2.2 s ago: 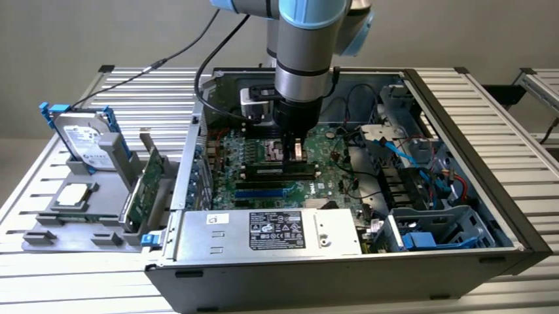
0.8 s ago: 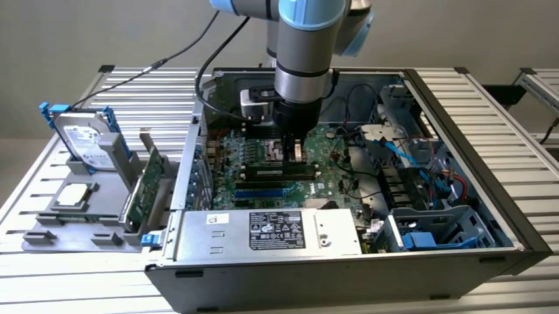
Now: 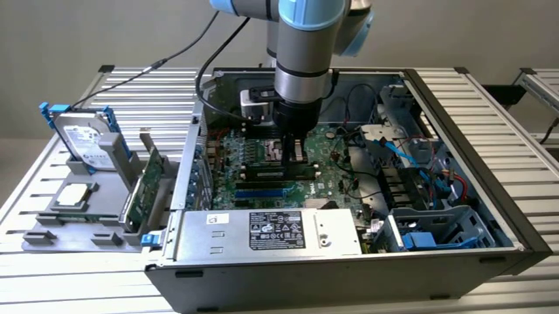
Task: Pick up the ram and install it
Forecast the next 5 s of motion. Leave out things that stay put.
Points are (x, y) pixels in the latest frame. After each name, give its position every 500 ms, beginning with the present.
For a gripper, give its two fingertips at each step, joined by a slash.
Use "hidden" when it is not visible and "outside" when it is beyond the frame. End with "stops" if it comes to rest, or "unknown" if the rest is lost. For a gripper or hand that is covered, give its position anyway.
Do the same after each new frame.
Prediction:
gripper: (286, 166)/(288, 176) (285, 163)/(288, 176) (283, 160)/(286, 174) (281, 157)/(284, 171) (281, 157)/(284, 169) (282, 162)/(283, 165) (283, 163)/(283, 163) (282, 163)/(283, 163) (282, 164)/(283, 164) (282, 167)/(282, 167) (282, 170)/(282, 170)

